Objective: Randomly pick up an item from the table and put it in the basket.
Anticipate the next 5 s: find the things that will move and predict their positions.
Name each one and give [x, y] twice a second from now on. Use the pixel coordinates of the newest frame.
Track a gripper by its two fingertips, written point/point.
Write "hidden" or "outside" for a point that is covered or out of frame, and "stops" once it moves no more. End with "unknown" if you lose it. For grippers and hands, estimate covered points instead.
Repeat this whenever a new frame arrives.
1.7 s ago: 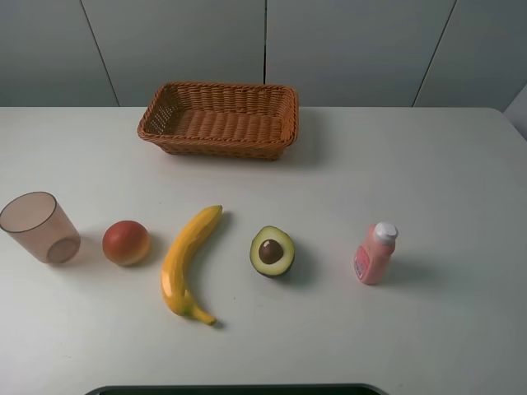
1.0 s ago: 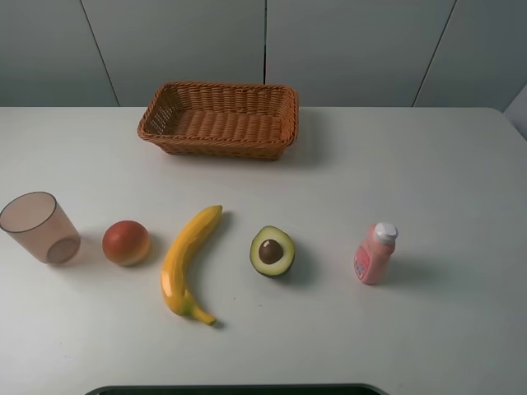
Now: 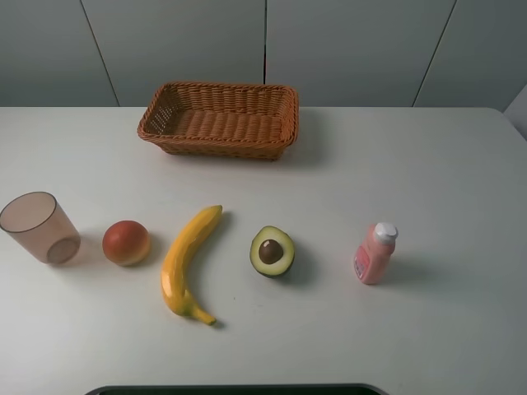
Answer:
halved avocado with pit: [272, 251] [272, 251] [272, 251] [272, 251] [272, 251] [272, 251] [272, 251] [272, 251] [272, 251] [273, 251] [273, 236]
black robot gripper: outside outside outside outside [395, 162]/[469, 142] [296, 221]/[355, 189] [254, 252]/[310, 222] [249, 264]/[304, 238] [249, 273]/[303, 248] [252, 274]/[298, 253] [255, 255]/[292, 237]

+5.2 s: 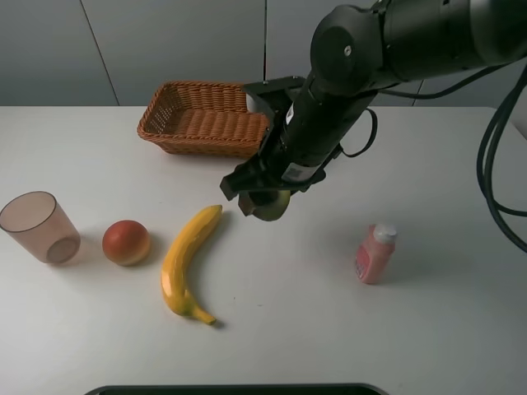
halved avocado with pit: [267, 196] [237, 66] [228, 76] [228, 92] [227, 108] [227, 121] [232, 122] stops
black robot gripper: [247, 215]/[287, 197] [217, 80]/[255, 66] [213, 86]/[243, 76] outside outside outside outside outside outside outside outside

